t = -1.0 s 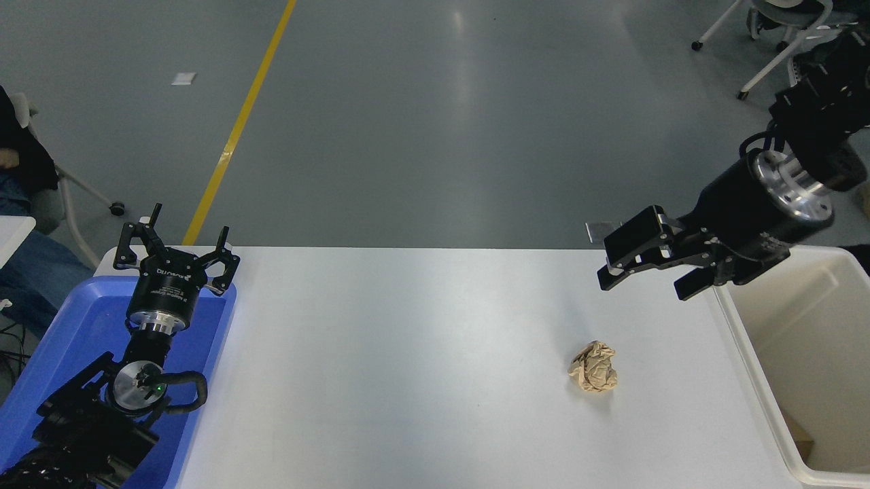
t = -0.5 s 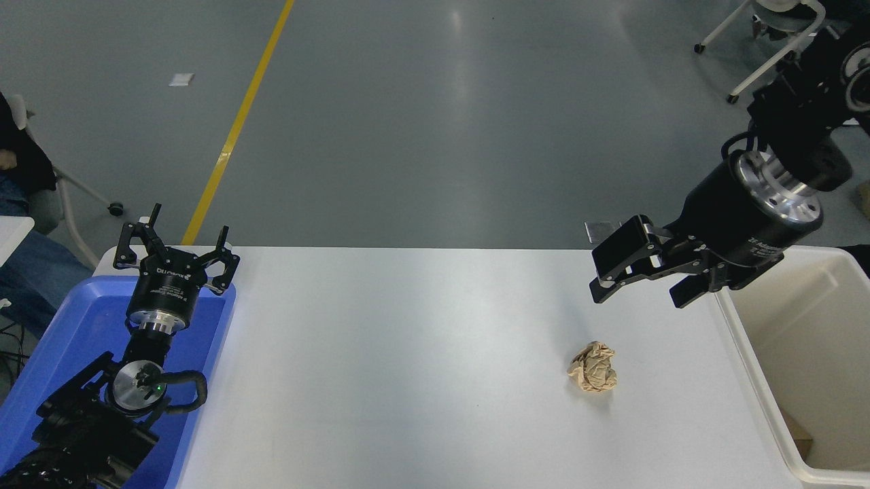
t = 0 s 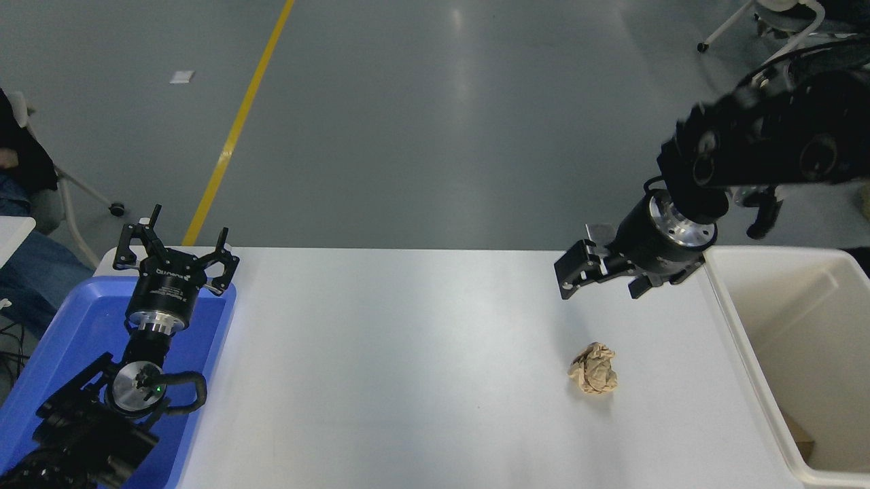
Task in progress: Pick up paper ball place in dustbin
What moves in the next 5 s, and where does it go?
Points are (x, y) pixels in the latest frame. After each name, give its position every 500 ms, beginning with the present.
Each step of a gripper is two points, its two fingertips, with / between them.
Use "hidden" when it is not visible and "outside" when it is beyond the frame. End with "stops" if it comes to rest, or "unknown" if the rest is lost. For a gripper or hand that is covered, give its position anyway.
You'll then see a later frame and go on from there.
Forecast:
crumpled brown paper ball: (593, 368) (593, 368) (592, 369) (597, 358) (644, 277) (662, 192) (816, 196) (867, 294) (828, 367) hidden hidden
robot's right gripper: (569, 293)/(631, 292) (569, 339)/(621, 335) (587, 364)/(587, 364) (591, 362)/(591, 362) (643, 271)/(643, 271) (671, 175)/(671, 175) (819, 182)/(819, 182) outside (824, 356)/(851, 364) (793, 359)/(857, 381) (744, 285)/(806, 295)

